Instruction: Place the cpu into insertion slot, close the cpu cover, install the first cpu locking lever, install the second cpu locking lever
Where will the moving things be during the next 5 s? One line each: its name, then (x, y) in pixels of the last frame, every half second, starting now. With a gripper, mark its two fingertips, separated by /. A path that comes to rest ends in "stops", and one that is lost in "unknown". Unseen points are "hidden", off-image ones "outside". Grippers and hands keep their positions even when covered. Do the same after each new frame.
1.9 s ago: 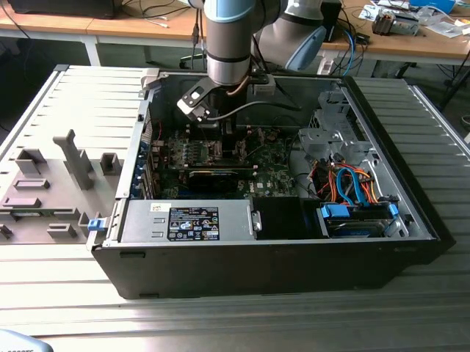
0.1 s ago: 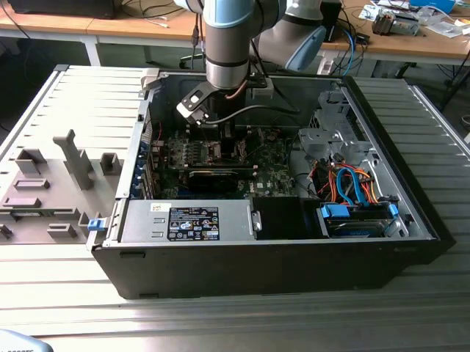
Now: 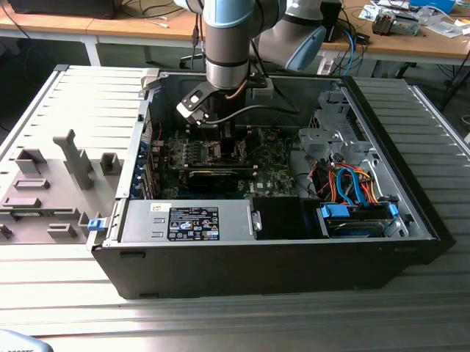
gripper: (227, 161)/(225, 148) (227, 161)/(225, 148) (227, 162)/(225, 147) (227, 159)/(225, 144) (227, 155)/(226, 143) (227, 151)/(226, 146) (227, 144)/(227, 144) (227, 134)/(227, 134) (228, 122)/(228, 122) (228, 117)/(228, 117) (228, 117)/(228, 117)

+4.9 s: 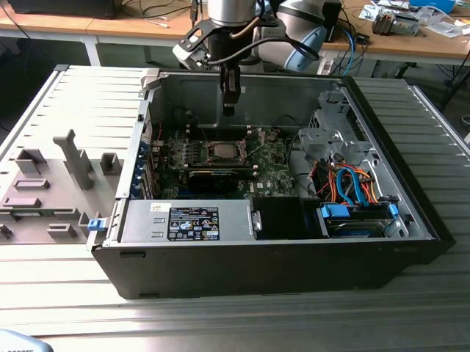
gripper: (228, 117)/(228, 117) (228, 118)/(228, 117) (231, 119)/(230, 119) (236, 122)/(236, 122) (244, 124)/(244, 124) (249, 126)/(249, 126) (250, 126)/(250, 126) (251, 127)/(250, 127) (251, 128)/(251, 127) (253, 128)/(253, 128) (256, 129)/(256, 129)

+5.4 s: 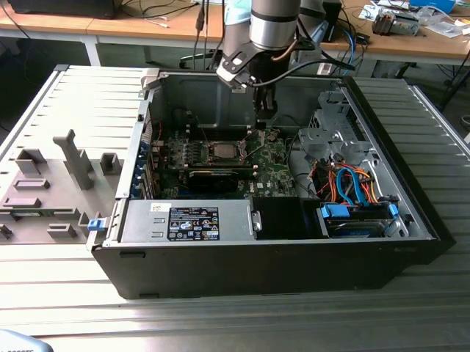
gripper: (260, 131)/(260, 131) (266, 132)/(266, 132) (268, 133)/(268, 133) (269, 134)/(269, 134) (271, 134)/(271, 134) (273, 135)/(273, 135) (274, 135)/(274, 135) (276, 136)/(276, 136) (277, 138)/(277, 138) (273, 139)/(273, 138) (272, 139)/(272, 139)

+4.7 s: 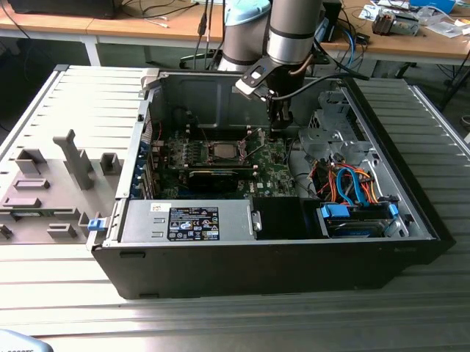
metal CPU socket cover: (251, 144) (251, 143) (248, 142) (244, 141) (238, 144) (232, 147) (225, 150) stops
gripper: (273, 139)/(273, 138) (271, 139)/(271, 139) (266, 139)/(266, 139) (256, 139)/(256, 139) (247, 139)/(247, 139) (242, 139)/(242, 139) (239, 139)/(239, 139) (236, 139)/(236, 139) (231, 139)/(231, 139) (228, 140)/(228, 140) (226, 142)/(226, 142)

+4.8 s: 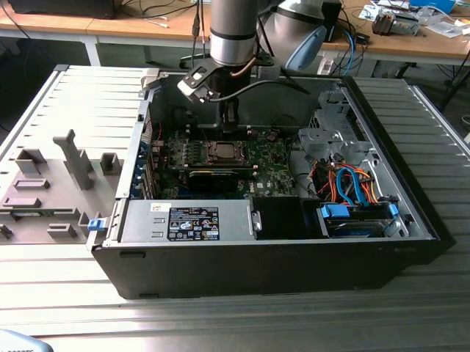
gripper: (227, 141)/(227, 141) (225, 143)/(225, 143) (222, 146)/(222, 146) (220, 150)/(220, 150) (219, 152)/(219, 152) (219, 153)/(219, 153) (221, 153)/(221, 153) (225, 152)/(225, 152) (227, 150)/(227, 150) (228, 148)/(228, 147) (229, 145)/(229, 145)

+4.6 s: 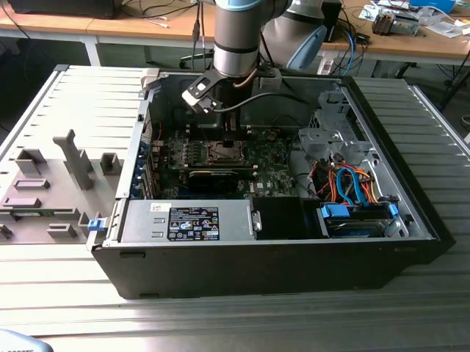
gripper: (228, 147)/(228, 147) (229, 145)/(229, 145) (229, 143)/(229, 143) (229, 142)/(229, 142) (229, 141)/(229, 141) (229, 139)/(229, 139) (229, 138)/(229, 138) stops

